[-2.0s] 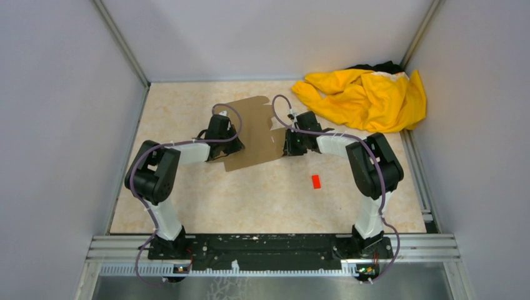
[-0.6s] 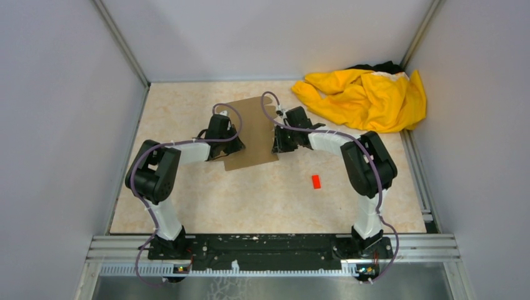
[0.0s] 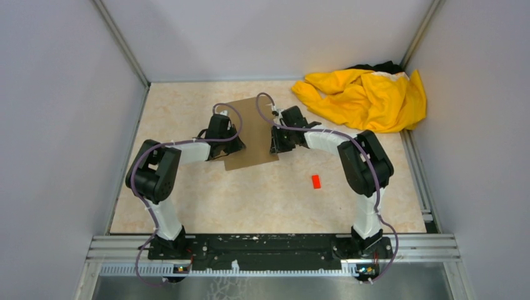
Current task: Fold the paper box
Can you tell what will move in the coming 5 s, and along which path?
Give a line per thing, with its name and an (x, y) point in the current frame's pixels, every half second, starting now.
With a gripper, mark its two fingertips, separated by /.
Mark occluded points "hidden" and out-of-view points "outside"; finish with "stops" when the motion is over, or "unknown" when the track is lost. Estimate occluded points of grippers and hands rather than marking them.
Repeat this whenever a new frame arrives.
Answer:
brown cardboard box blank: (248, 134) (248, 134) (248, 134) (242, 139) (240, 142) (245, 138) (247, 134) stops
robot's left gripper: (244, 148)/(244, 148) (245, 148)/(245, 148) (245, 148)/(245, 148) (242, 151)/(246, 150) (235, 158)/(240, 156) (239, 147)/(243, 146) (240, 145)/(249, 143) (232, 145)/(237, 143) (218, 161)/(218, 161) stops

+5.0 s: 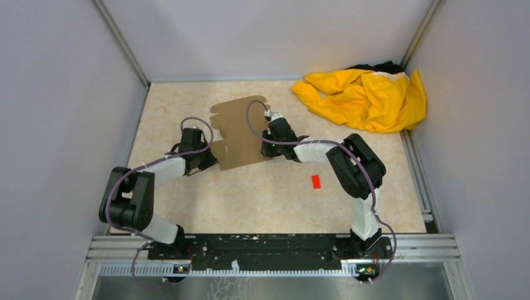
brown cardboard box blank: (243, 133) (242, 133) (241, 133) (241, 133) (240, 133) (240, 133) (243, 134) (252, 135) (253, 135) (253, 135) (257, 139)
robot's left gripper: (218, 161)/(218, 161) (222, 160)/(222, 160) (226, 159)/(226, 159) (228, 161)/(228, 161) (230, 160)/(231, 160) (236, 158)/(236, 158) stops

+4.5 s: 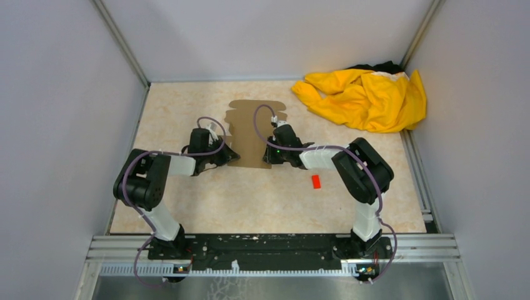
robot's left gripper: (239, 157)/(239, 157) (237, 160)/(238, 159) (234, 149)/(236, 148) (226, 144)/(230, 142) (214, 143)/(220, 140) (211, 154)/(218, 150) (213, 155)/(219, 151) (210, 153)/(216, 149) (206, 160)/(213, 155) (207, 162)/(214, 158) (209, 158)/(216, 153)
robot's right gripper: (265, 162)/(267, 162) (264, 162)/(267, 162) (272, 166)/(279, 165) (277, 142)/(288, 140) (299, 151)/(310, 151) (304, 151)/(314, 152) (304, 152)/(314, 153) (304, 153)/(314, 154) (303, 153)/(314, 155) (302, 152)/(311, 154) (302, 157)/(304, 157)

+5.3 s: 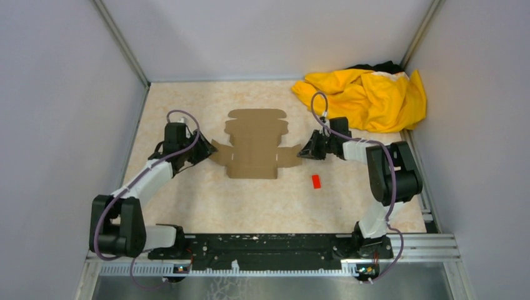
brown cardboard box blank: (255, 144) (254, 138) (255, 133) (255, 130) (254, 132) (253, 133) (255, 133) (259, 129) (259, 131) (256, 135) (254, 139)
robot's left gripper: (209, 155)/(217, 149) (203, 155)/(214, 147) (210, 165)/(221, 155) (221, 170)/(230, 156) (224, 168)/(230, 158) (227, 164)/(231, 157) (230, 156)/(230, 156) (232, 146)/(232, 146) (225, 141)/(225, 141) (221, 146)/(221, 146) (218, 146)/(218, 146)
robot's right gripper: (298, 155)/(299, 155) (295, 146)/(295, 146) (294, 146)/(294, 146) (291, 141)/(291, 141) (288, 148)/(288, 148) (286, 149)/(286, 149) (285, 151)/(285, 151) (284, 152)/(284, 153) (281, 152)/(282, 155) (282, 141)/(287, 144) (284, 143)/(291, 145)

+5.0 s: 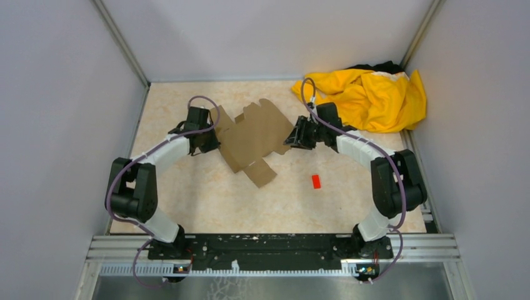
brown cardboard box blank: (253, 139) (255, 141) (249, 146) (253, 148) (256, 150) (259, 151) (260, 156) (260, 161) (261, 164) stops
robot's left gripper: (218, 146)/(218, 146) (218, 138)/(218, 138) (216, 131)/(216, 131) (228, 121)/(228, 121) (239, 121)/(239, 121) (248, 123)/(248, 123) (254, 129)/(254, 129) (257, 134)/(257, 134) stops
robot's right gripper: (285, 143)/(291, 145) (288, 142)/(294, 144) (294, 138)/(300, 141) (292, 137)/(297, 140) (291, 138)/(295, 142) (295, 119)/(297, 124) (302, 105)/(303, 110) (291, 111)/(292, 115) (286, 123)/(287, 125) (284, 127)/(284, 129) (284, 131)/(285, 133)

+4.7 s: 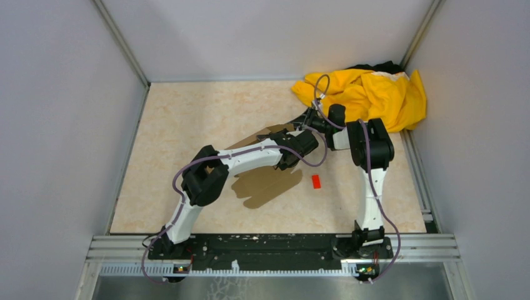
brown cardboard box blank: (261, 167) (261, 170) (262, 175) (263, 180) (264, 185) (260, 195) (258, 200) (258, 200) (254, 200) (248, 201) (248, 201)
robot's left gripper: (258, 137)/(258, 137) (258, 137)/(258, 137) (261, 143)/(261, 143) (263, 148)/(263, 148) (260, 154)/(260, 155) (256, 156)/(257, 160) (235, 134)/(244, 138) (231, 147)/(251, 152) (229, 148)/(248, 148) (228, 146)/(248, 146) (226, 146)/(245, 144)
robot's right gripper: (284, 125)/(284, 127) (285, 134)/(285, 136) (286, 134)/(286, 136) (287, 144)/(287, 145) (288, 150)/(288, 151) (288, 150)/(288, 151) (290, 139)/(292, 142) (281, 178)/(286, 177) (286, 186)/(291, 185) (284, 186)/(290, 185) (275, 187)/(282, 184)

